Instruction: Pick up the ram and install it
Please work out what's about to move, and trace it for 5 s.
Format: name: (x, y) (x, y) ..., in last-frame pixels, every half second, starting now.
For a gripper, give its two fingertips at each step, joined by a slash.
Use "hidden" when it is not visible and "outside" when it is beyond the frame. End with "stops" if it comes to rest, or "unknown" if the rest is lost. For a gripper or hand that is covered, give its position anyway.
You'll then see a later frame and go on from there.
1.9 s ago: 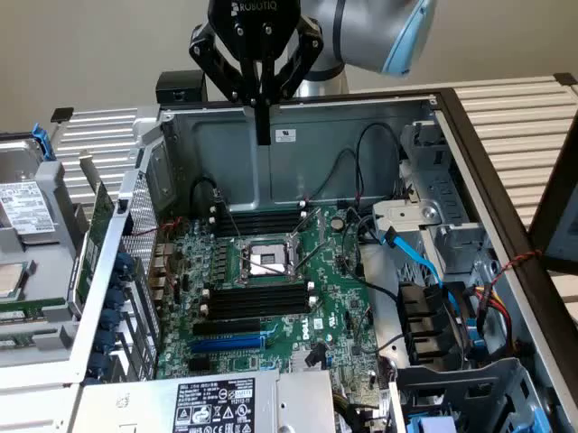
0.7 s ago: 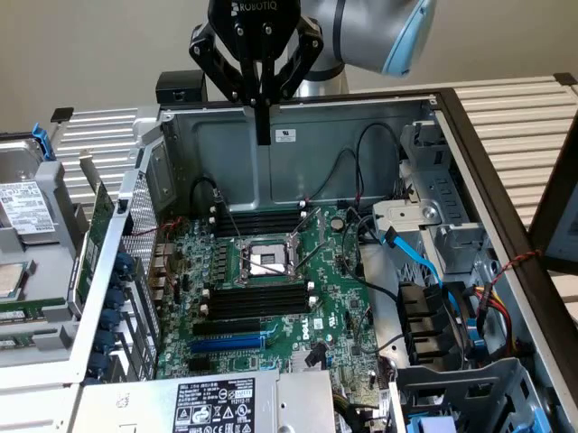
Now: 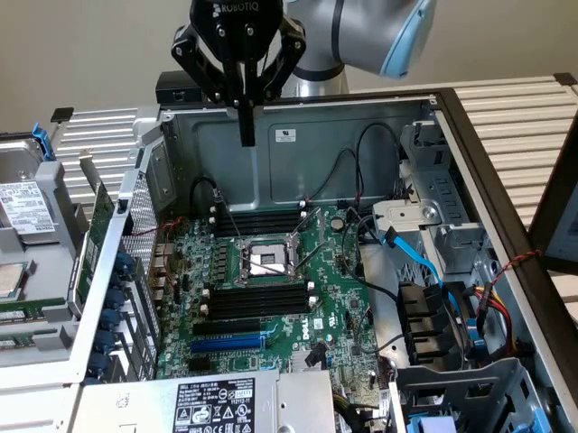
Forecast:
black Robotiq gripper: (245, 146)/(252, 146) (225, 148)/(232, 148) (205, 150)/(212, 150) (183, 151)/(190, 151) (162, 153)/(169, 153) (140, 155)/(147, 154) (118, 159)/(125, 158) (95, 164)/(103, 163) (73, 168)/(81, 167) (52, 172)/(59, 171) (33, 175)/(40, 175)

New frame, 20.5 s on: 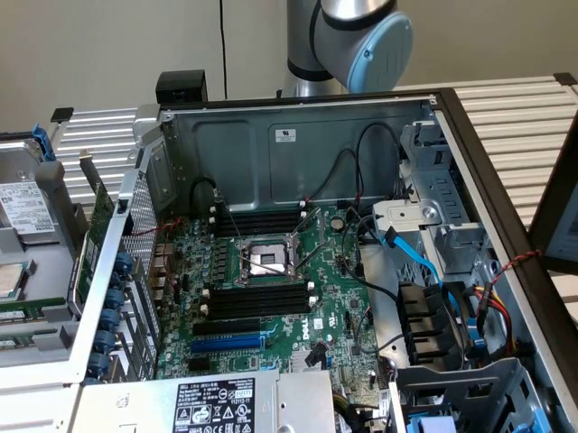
black Robotiq gripper: outside outside outside outside outside outside outside (5, 278)/(1, 299) (7, 287)/(2, 308) (10, 295)/(3, 317) (13, 304)/(5, 326)

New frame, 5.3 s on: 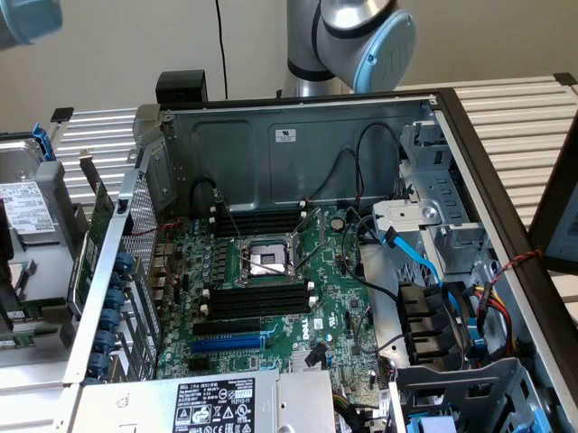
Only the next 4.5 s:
green RAM stick: (14, 340) (14, 340) (14, 340) (14, 340) (14, 340) (14, 339) (14, 335) (11, 326) (7, 314) (4, 305)
black Robotiq gripper: (14, 309)/(5, 331) (17, 316)/(8, 336) (19, 323)/(11, 341) (21, 329)/(14, 346) (21, 336)/(17, 348) (20, 341)/(18, 346) (18, 336)/(17, 342) (14, 326)/(12, 331) (7, 312)/(5, 318) (2, 301)/(0, 307)

